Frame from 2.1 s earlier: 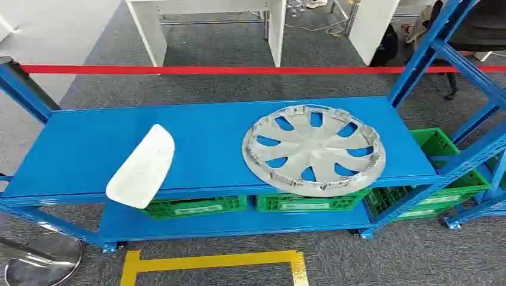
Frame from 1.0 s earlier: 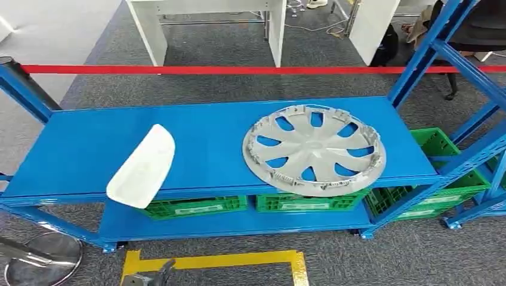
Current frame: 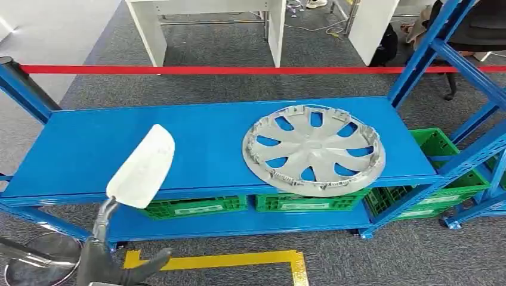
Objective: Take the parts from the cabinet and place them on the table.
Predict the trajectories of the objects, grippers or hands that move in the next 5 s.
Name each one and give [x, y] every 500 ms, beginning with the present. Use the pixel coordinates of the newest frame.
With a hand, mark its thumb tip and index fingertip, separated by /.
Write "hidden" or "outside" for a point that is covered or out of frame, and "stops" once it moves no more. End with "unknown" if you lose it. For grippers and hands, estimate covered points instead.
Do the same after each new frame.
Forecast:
white curved plastic cover: [142, 167] [142, 167] [142, 167] [142, 167] [142, 167] [142, 167] [142, 167] [142, 167] [142, 167] [141, 167] [132, 168]
left robot hand: [170, 251]/[115, 199] [123, 225]/[69, 187] [96, 213]/[41, 181] [106, 214]/[53, 181] [130, 219]/[84, 183] [148, 224]/[108, 186] [143, 227]/[111, 190] [144, 229]/[124, 191] [145, 224]/[135, 185] [142, 216]/[139, 189] [139, 206]/[141, 195]

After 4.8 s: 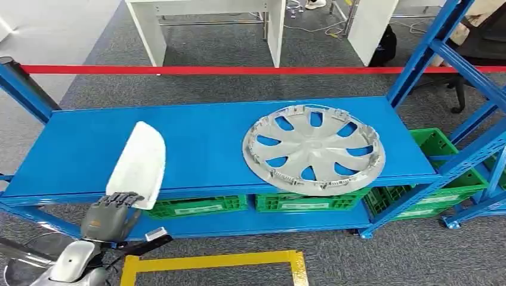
white curved plastic cover: [138, 167] [123, 169] [85, 138] [49, 124] [31, 122] [26, 124] [28, 126] [22, 130] [13, 136] [5, 143] [1, 139]
left robot hand: [139, 209]/[143, 198] [140, 200]/[138, 192] [113, 181]/[115, 173] [89, 177]/[89, 168] [76, 171]/[74, 165] [71, 170]/[71, 164] [71, 172]/[73, 165] [66, 178]/[67, 171] [55, 184]/[51, 177] [43, 190]/[35, 183] [36, 185]/[25, 178]

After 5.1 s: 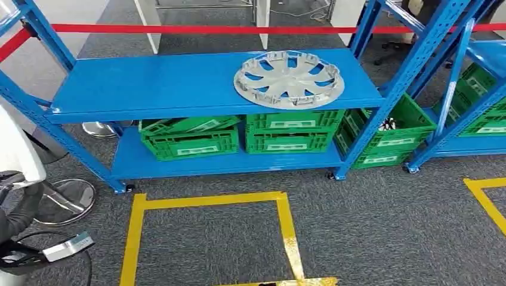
white curved plastic cover: [0, 138] [2, 131] [2, 131] [1, 130] [7, 125] [9, 123] stops
left robot hand: [35, 184]/[23, 177] [40, 176]/[28, 169] [37, 175]/[22, 168] [37, 175]/[22, 168] [47, 171]/[33, 164] [50, 171]/[36, 164] stops

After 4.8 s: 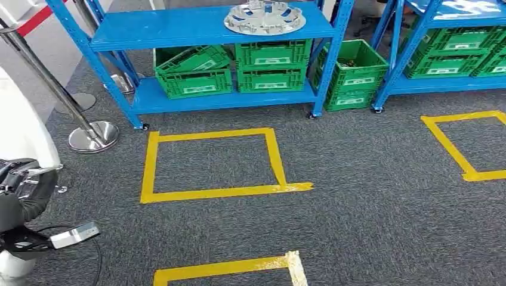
left robot hand: [51, 170]/[38, 164] [50, 171]/[37, 164] [50, 172]/[37, 166] [50, 173]/[38, 165] [51, 170]/[39, 163] [52, 169]/[39, 162] [53, 169]/[41, 162] [47, 172]/[34, 164] [45, 170]/[31, 163] [42, 168]/[29, 161] [40, 167]/[27, 159]

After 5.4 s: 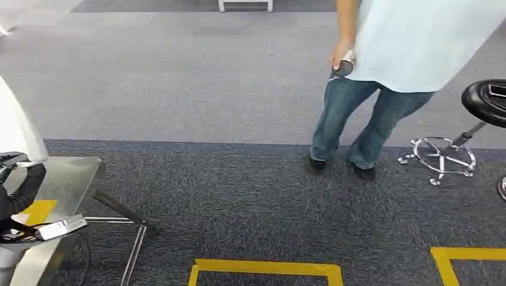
white curved plastic cover: [1, 118] [1, 118] [1, 118] [2, 117] [4, 116] [4, 116] [9, 113] [8, 112] [11, 111] [23, 109] [89, 107]
left robot hand: [38, 165]/[26, 157] [39, 165]/[28, 158] [39, 165]/[28, 157] [40, 164]/[30, 157] [43, 165]/[34, 158] [42, 164]/[34, 157] [48, 164]/[40, 156] [48, 164]/[40, 156] [50, 164]/[44, 156] [59, 164]/[56, 156] [111, 150]/[113, 141]

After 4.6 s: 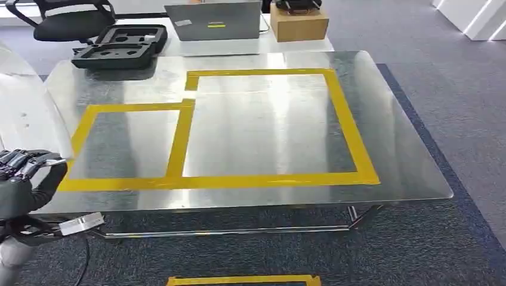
white curved plastic cover: [26, 108] [105, 107] [107, 116] [95, 116] [105, 128] [114, 139] [122, 147] [127, 148] [113, 148] [120, 147] [121, 137]
left robot hand: [61, 164]/[59, 156] [124, 146]/[126, 137] [122, 148]/[129, 138] [111, 148]/[120, 139] [112, 157]/[121, 148] [113, 167]/[123, 157] [114, 179]/[125, 157] [118, 190]/[127, 149] [118, 189]/[126, 147] [118, 186]/[123, 145] [116, 186]/[121, 145]

